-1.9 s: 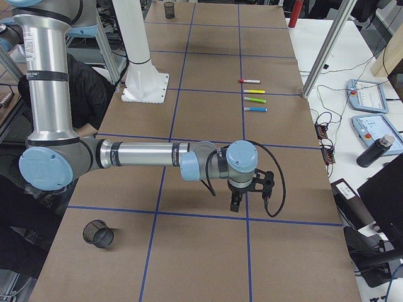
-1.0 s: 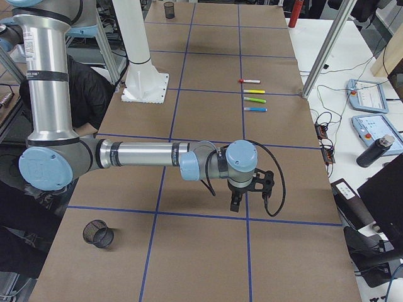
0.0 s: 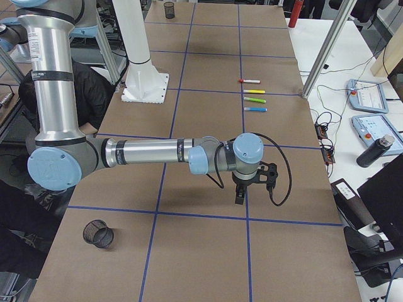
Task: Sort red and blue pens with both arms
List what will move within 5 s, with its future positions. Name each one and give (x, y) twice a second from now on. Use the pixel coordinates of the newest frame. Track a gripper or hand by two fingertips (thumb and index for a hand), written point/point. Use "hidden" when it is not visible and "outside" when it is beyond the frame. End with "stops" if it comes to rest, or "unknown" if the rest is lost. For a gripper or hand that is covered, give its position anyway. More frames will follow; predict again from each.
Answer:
green-handled reacher tool: hidden hidden hidden (71, 138) (72, 140) (72, 140) (72, 140) (72, 140) (72, 140) (66, 142) (59, 145)
hand on the left: outside outside outside (71, 135)/(73, 141) (76, 138)/(77, 142) (75, 141)/(77, 146) (74, 145)/(76, 151) (73, 147)/(75, 154) (74, 147)/(75, 154) (65, 151)/(67, 159) (55, 156)/(58, 164)
hand on the right: outside outside outside outside (65, 133)/(67, 140) (66, 134)/(68, 142) (66, 136)/(70, 144) (67, 137)/(71, 145) (67, 137)/(71, 145) (63, 143)/(67, 149) (59, 148)/(62, 154)
robot's left gripper: outside/(234, 2) outside/(243, 5) (254, 11)/(251, 17) (259, 32)/(258, 38) (259, 51)/(257, 58) (254, 62)/(252, 70) (251, 69)/(249, 76) (250, 71)/(248, 79) (249, 74)/(247, 81) (246, 78)/(244, 85) (245, 81)/(244, 84)
robot's right gripper: (243, 178)/(239, 199) (254, 163)/(254, 184) (255, 154)/(257, 174) (253, 148)/(255, 167) (253, 133)/(255, 151) (254, 115)/(255, 131) (254, 107)/(255, 121) (254, 104)/(254, 117) (254, 101)/(255, 114) stops

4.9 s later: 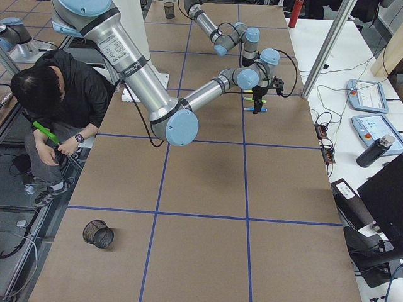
hand on the right: (59, 148)/(62, 154) (59, 148)/(63, 154) (60, 150)/(64, 157) (61, 153)/(65, 159) (62, 155)/(65, 162) stops
robot's left gripper: (245, 80)/(244, 85) (248, 78)/(248, 79) (257, 66)/(257, 67) (261, 59)/(262, 60) (263, 57)/(263, 58) stops
robot's right gripper: (254, 101)/(255, 113) (254, 101)/(255, 114) (251, 101)/(252, 113) (253, 97)/(253, 108) (250, 101)/(250, 111) (250, 106)/(250, 112) (250, 107)/(250, 113) (249, 106)/(249, 112) (248, 107)/(249, 112) (248, 109)/(249, 111) (251, 106)/(251, 108)

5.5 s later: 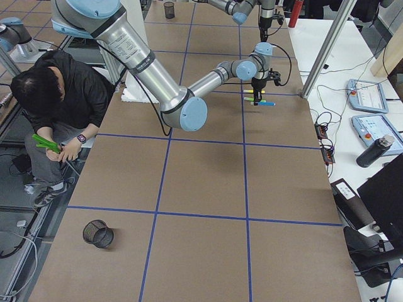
blue pen: (263, 104) (268, 122) (252, 143) (234, 165) (213, 186) (179, 201) (141, 210) (123, 206) (106, 202) (95, 201) (92, 205)
robot's left gripper: (261, 48)/(261, 49) (262, 32)/(262, 33) (260, 14)/(260, 15) outside/(249, 1) outside outside outside outside stops
robot's right gripper: (255, 104)/(256, 106) (259, 121)/(260, 123) (259, 139)/(261, 141) (240, 162)/(241, 164) (203, 185)/(204, 188) (169, 199)/(169, 203) (133, 206)/(133, 210) (115, 196)/(113, 200) (101, 191)/(99, 195) (93, 197)/(90, 201) (90, 199)/(87, 203)

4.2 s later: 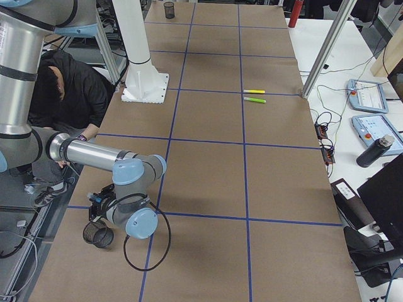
blue pen: (97, 199) (93, 203) (90, 207) (87, 211) (84, 215) (82, 220) (78, 221) hidden hidden hidden hidden
robot's right gripper: (96, 194)/(93, 198) (91, 198)/(89, 202) (88, 200)/(85, 204) (85, 202)/(82, 206) (82, 206)/(78, 209) (81, 212)/(78, 215) (77, 213)/(73, 217) (76, 214)/(72, 218) (78, 213)/(70, 221) (90, 213)/(68, 232) (107, 238)/(86, 260)

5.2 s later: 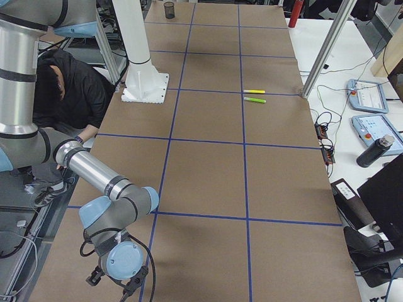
robot's left gripper: outside outside outside outside outside outside outside outside outside/(163, 1) outside/(168, 1) outside
robot's right gripper: (116, 249)/(96, 272) (149, 256)/(132, 281) (196, 232)/(184, 255) (220, 205)/(211, 227) (226, 190)/(217, 211) (228, 181)/(220, 202) (229, 178)/(220, 198) (229, 174)/(221, 195) (228, 173)/(221, 194) (228, 173)/(221, 194) (230, 170)/(223, 191)

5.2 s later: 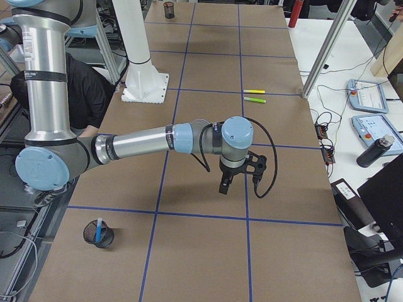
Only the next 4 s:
robot's right gripper: (232, 169)/(225, 190) (234, 166)/(228, 187) (236, 165)/(232, 186) (237, 167)/(235, 187) (237, 170)/(235, 190) (234, 178)/(230, 198) (229, 191)/(223, 212) stops

